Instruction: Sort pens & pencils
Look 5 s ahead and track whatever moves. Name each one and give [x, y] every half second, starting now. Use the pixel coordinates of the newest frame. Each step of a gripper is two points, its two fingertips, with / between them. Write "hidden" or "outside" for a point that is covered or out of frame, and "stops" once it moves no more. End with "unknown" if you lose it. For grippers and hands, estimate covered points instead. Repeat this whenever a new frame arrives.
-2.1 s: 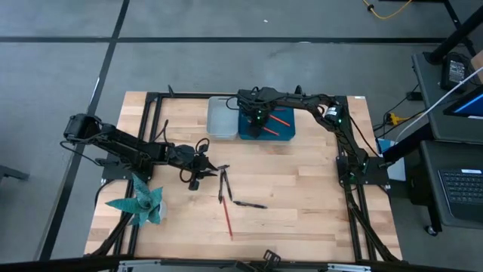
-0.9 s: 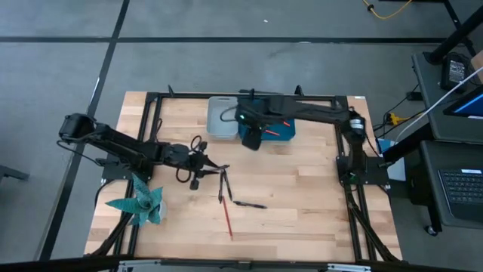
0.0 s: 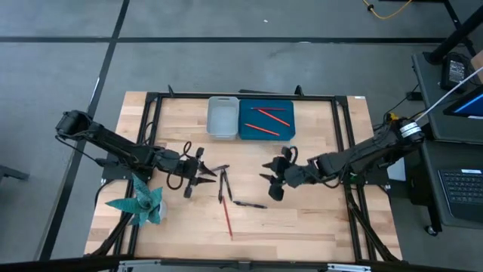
robot's left gripper: [218, 177]/[216, 182] [224, 195]/[223, 199] [226, 201]/[223, 204] [228, 204]/[226, 207] [227, 206]/[225, 208] [226, 208]/[222, 210] [227, 205]/[223, 207] [225, 207]/[221, 209] [224, 212]/[220, 213] [221, 215]/[218, 216] [220, 215]/[217, 216]
robot's right gripper: [260, 174]/[262, 166] [261, 181]/[263, 173] [265, 193]/[266, 184] stops

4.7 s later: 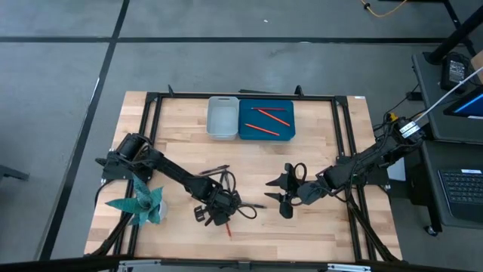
red pencil: [226, 218] [226, 218] [226, 218] [226, 215] [230, 205] [239, 186] [247, 167] [250, 157] [251, 152] [252, 148] [253, 147]
robot's left gripper: [219, 216]/[217, 217] [219, 215]/[218, 216] [220, 214]/[219, 215] [222, 212]/[221, 213] [228, 205]/[227, 206] [237, 181]/[237, 182] [248, 165]/[247, 166] [252, 159]/[251, 160] [255, 151]/[255, 152] [255, 147]/[255, 148] [255, 146]/[255, 147]
robot's right gripper: [265, 194]/[266, 185] [265, 194]/[266, 185] [265, 194]/[266, 185] [266, 195]/[267, 186] [269, 198]/[270, 188] [271, 196]/[272, 187] [272, 196]/[274, 187] [269, 188]/[272, 179] [267, 165]/[271, 157] [260, 158]/[265, 150] [259, 156]/[264, 148]

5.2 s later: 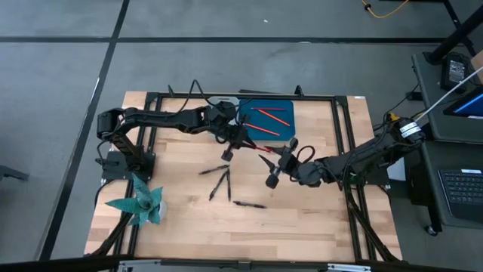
red pencil: [254, 147] [254, 147] [255, 147] [257, 141] [260, 134] [264, 129] [270, 122] [276, 111] [282, 110] hidden hidden
robot's left gripper: [255, 147]/[255, 148] [255, 149]/[254, 149] [255, 148]/[254, 149] [252, 137]/[250, 141] [241, 134]/[240, 138] [246, 151]/[244, 154] [235, 146]/[234, 150] [228, 146]/[227, 151] stops
robot's right gripper: [259, 155]/[264, 146] [257, 151]/[261, 144] [258, 149]/[259, 148] [260, 147]/[261, 146] [266, 139]/[267, 138] [267, 130]/[268, 129] [271, 124]/[272, 123] [274, 110]/[275, 110] [277, 109]/[278, 108] [275, 113]/[275, 112] [272, 118]/[273, 117]

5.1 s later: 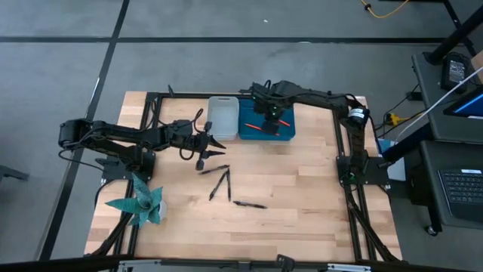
robot's left gripper: [226, 149]/[225, 153] [226, 150]/[225, 154] [226, 150]/[225, 154] [224, 145]/[224, 150] [212, 155]/[211, 159] [204, 157]/[204, 162] stops
robot's right gripper: [271, 119]/[271, 118] [265, 122]/[266, 119] [261, 121]/[264, 117] [262, 125]/[264, 120] [260, 144]/[262, 138] [255, 181]/[257, 175] [255, 203]/[256, 197] [255, 212]/[256, 208] stops

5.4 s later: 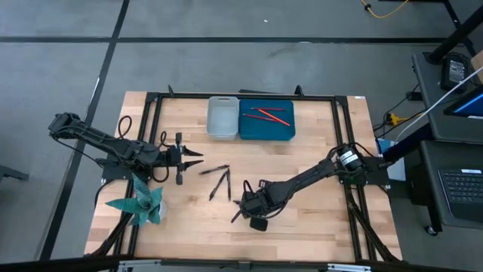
black pen: [250, 204] [248, 195] [246, 187] [245, 177] [242, 167] [237, 159] [231, 159] [226, 159] stops
robot's left gripper: [204, 156]/[204, 160] [204, 156]/[204, 160] [204, 156]/[204, 160] [205, 159]/[205, 164] [212, 158]/[211, 163] [222, 153]/[221, 158] [224, 153]/[223, 157] [224, 156]/[223, 160] [223, 160]/[222, 165] [222, 160]/[221, 164] [223, 153]/[222, 158]
robot's right gripper: [258, 210]/[259, 208] [254, 207]/[255, 205] [246, 187]/[247, 186] [249, 182]/[250, 180] [245, 169]/[246, 167] [239, 163]/[239, 161] [231, 160]/[231, 158] [222, 161]/[223, 159] stops

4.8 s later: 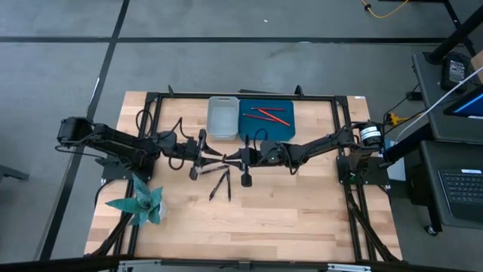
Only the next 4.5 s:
black pen: [223, 159] [223, 159] [219, 166] [207, 188] [200, 193] [195, 198] stops
robot's left gripper: [223, 156]/[222, 160] [222, 158]/[221, 162] [222, 159]/[221, 163] [222, 160]/[221, 164] [222, 161]/[221, 165] [214, 157]/[214, 161] [210, 164]/[210, 167] [209, 170]/[209, 174] stops
robot's right gripper: [223, 161]/[223, 160] [223, 162]/[223, 160] [223, 162]/[223, 162] [223, 162]/[223, 162] [226, 169]/[226, 168] [227, 164]/[227, 163] [227, 152]/[227, 151] stops

